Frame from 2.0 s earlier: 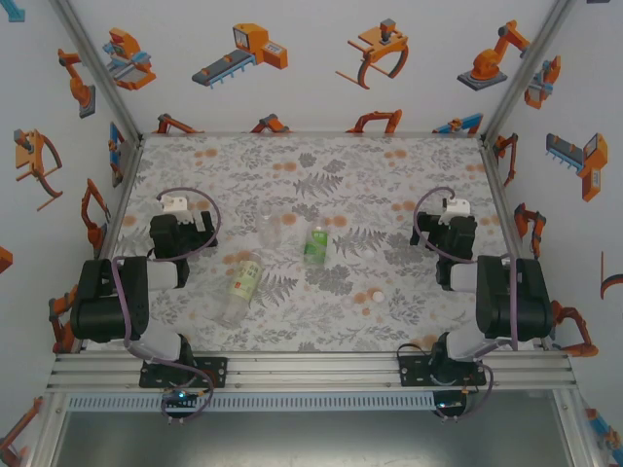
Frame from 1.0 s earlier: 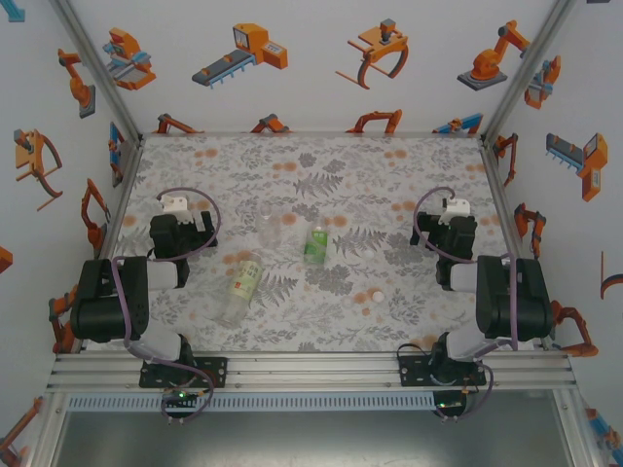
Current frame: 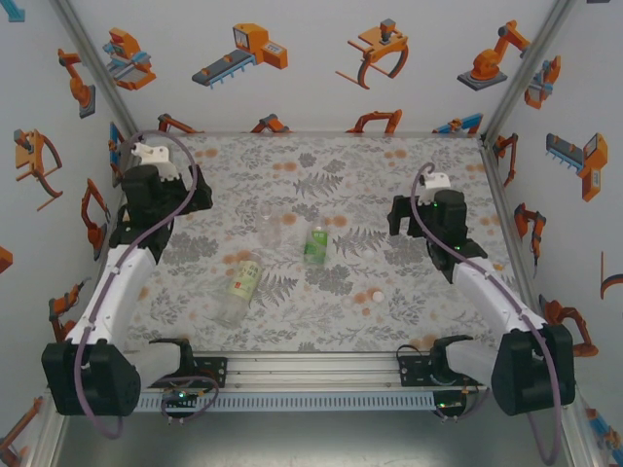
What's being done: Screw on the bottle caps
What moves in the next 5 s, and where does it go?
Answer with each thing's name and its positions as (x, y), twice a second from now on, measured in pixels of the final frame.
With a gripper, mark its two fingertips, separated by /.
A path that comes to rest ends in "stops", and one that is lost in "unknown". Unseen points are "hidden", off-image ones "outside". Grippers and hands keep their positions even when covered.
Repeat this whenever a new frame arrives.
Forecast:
clear plastic bottle: (269, 227) (269, 227) (269, 227) (269, 227) (269, 227) (269, 227) (273, 221) (302, 201) (323, 218) (317, 222) (314, 219)
robot's left gripper: (170, 179)/(206, 175) (190, 208)/(223, 208) (184, 221)/(218, 223) (177, 219)/(214, 222) (184, 219)/(221, 226) (183, 219)/(220, 226) (186, 221)/(223, 229) (223, 210)/(252, 221) (274, 209)/(290, 240) (303, 215)/(308, 256) (315, 220)/(316, 252)
robot's right gripper: (394, 202)/(424, 200) (330, 233)/(356, 221) (283, 236)/(306, 216) (260, 229)/(282, 209) (249, 222)/(270, 204) (245, 215)/(262, 201) (250, 210)/(265, 198) (282, 194)/(301, 183) (303, 214)/(319, 199) (298, 213)/(308, 194) (291, 213)/(297, 193)

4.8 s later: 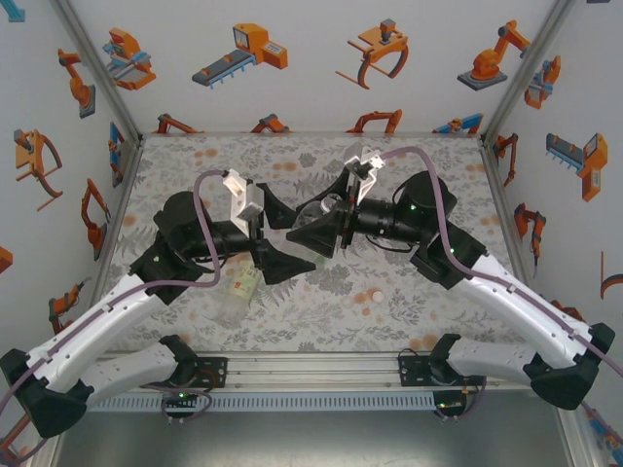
clear plastic bottle: (314, 220) (312, 219) (315, 210) (317, 209) (318, 209) (316, 211) (310, 211) (285, 200) (280, 199) (278, 201) (274, 200)
robot's left gripper: (309, 215)/(312, 253) (319, 226)/(320, 250) (320, 214)/(322, 240) (325, 204)/(328, 231) (332, 206)/(331, 239) (328, 218)/(327, 246) (325, 219)/(325, 243) (287, 201)/(298, 220) (278, 204)/(290, 218) stops
robot's right gripper: (293, 213)/(300, 193) (292, 213)/(298, 193) (327, 195)/(335, 167) (322, 186)/(329, 170) (317, 194)/(324, 177) (315, 199)/(321, 181) (314, 201)/(324, 176) (338, 195)/(362, 183) (345, 246)/(370, 242) (364, 263)/(385, 266) (368, 273)/(387, 277)

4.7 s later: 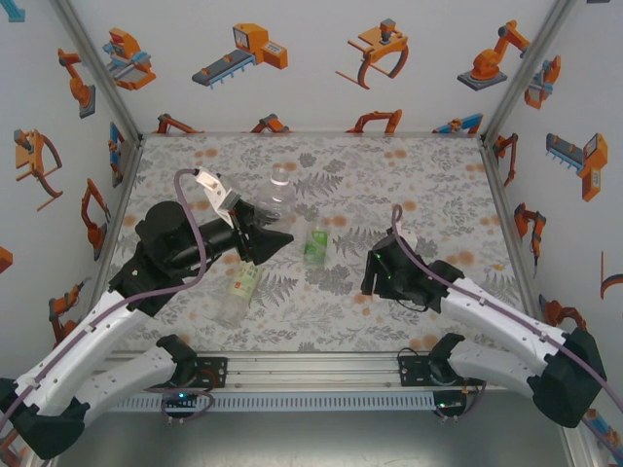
robot's right gripper: (367, 270)/(388, 274) (368, 276)/(387, 280) (369, 275)/(385, 277) (369, 258)/(385, 260) (368, 254)/(384, 256) (361, 236)/(376, 238) (360, 234)/(375, 236) (359, 236)/(373, 238) stops

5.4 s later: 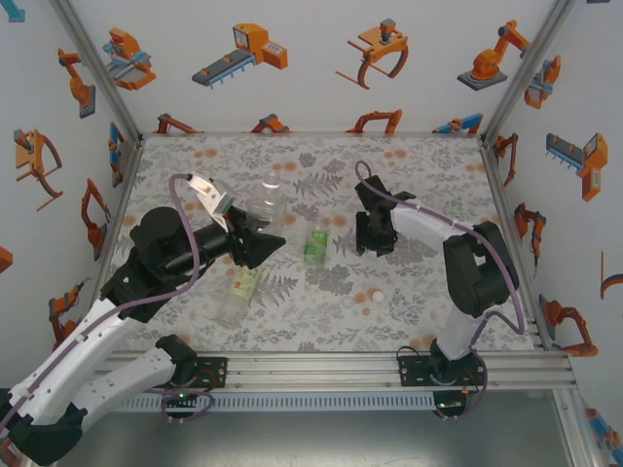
robot's right gripper: (362, 239)/(376, 240) (361, 240)/(376, 241) (362, 241)/(377, 242) (364, 240)/(379, 241) (364, 241)/(379, 242) (364, 243)/(379, 244) (365, 243)/(381, 244) (369, 242)/(386, 243) (370, 244)/(387, 245) stops

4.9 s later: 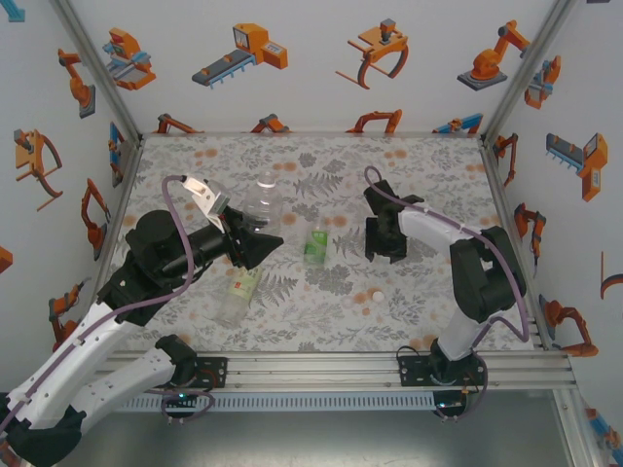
clear plastic bottle: (263, 203) (263, 203) (263, 203) (263, 203) (262, 203) (264, 203) (266, 202) (264, 202) (263, 202) (261, 202) (268, 221)
robot's right gripper: (373, 245)/(390, 246) (373, 244)/(390, 245) (373, 244)/(389, 245) (373, 244)/(389, 246) (373, 250)/(387, 251) (373, 249)/(380, 250) (372, 248)/(379, 253) (372, 242)/(383, 249) (366, 248)/(379, 250) stops

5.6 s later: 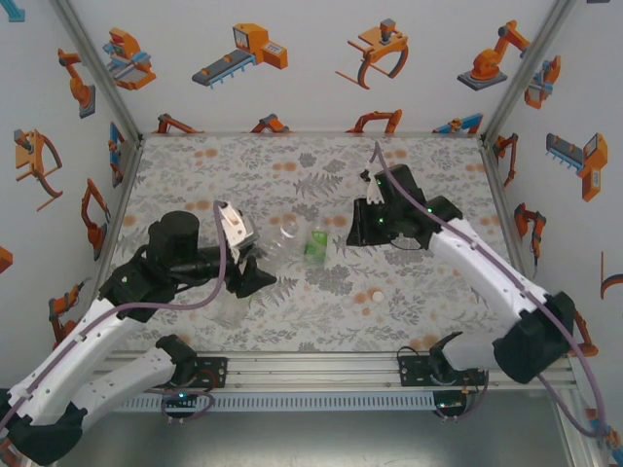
clear plastic bottle: (275, 243) (273, 268) (273, 269) (274, 272) (273, 278) (274, 284) (274, 285) (274, 284) (274, 283) (276, 280) (279, 273)
blue and white bottle cap: hidden (321, 251) (312, 259) (305, 262) (302, 269) (305, 275) (305, 277) (303, 276) (300, 274) (304, 271) (308, 265)
robot's left gripper: (272, 246)/(280, 266) (277, 265)/(280, 288) (278, 267)/(280, 291) (279, 270)/(280, 294) (279, 275)/(279, 300) (281, 280)/(280, 305) (284, 285)/(281, 310) (282, 281)/(281, 305) (277, 279)/(278, 302) (282, 271)/(283, 295) (286, 268)/(286, 293)
robot's right gripper: (347, 225)/(358, 224) (316, 237)/(320, 228) (305, 252)/(307, 239) (299, 256)/(299, 242) (295, 266)/(293, 251) (297, 277)/(294, 261) (299, 284)/(295, 267) (295, 269)/(296, 255) (299, 250)/(308, 255) (298, 240)/(315, 254) (302, 225)/(320, 217)

